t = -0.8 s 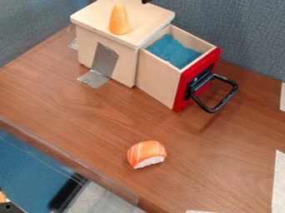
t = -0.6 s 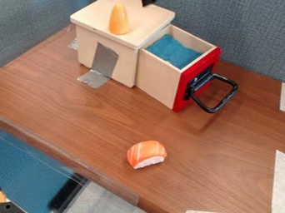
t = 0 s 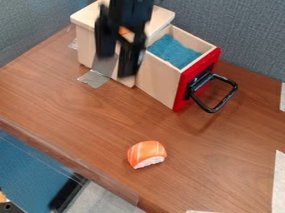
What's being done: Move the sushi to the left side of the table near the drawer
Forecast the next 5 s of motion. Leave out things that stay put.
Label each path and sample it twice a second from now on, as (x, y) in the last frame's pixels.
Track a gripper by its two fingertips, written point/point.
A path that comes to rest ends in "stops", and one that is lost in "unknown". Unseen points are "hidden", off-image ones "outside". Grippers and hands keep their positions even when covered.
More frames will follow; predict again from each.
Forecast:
salmon sushi toy: (147, 154) (147, 154) (158, 160) (161, 159) (161, 158) (161, 158) (153, 143) (142, 124) (132, 104) (109, 86) (68, 87)
black robot gripper: (103, 56)/(124, 76) (122, 121)/(140, 150) (136, 143)/(154, 174) (145, 142)/(160, 165) (147, 137)/(158, 152) (147, 134)/(164, 158) (140, 123)/(160, 148) (131, 109)/(150, 130) (123, 96)/(141, 112) (100, 82)/(117, 93) (58, 83)/(78, 92)

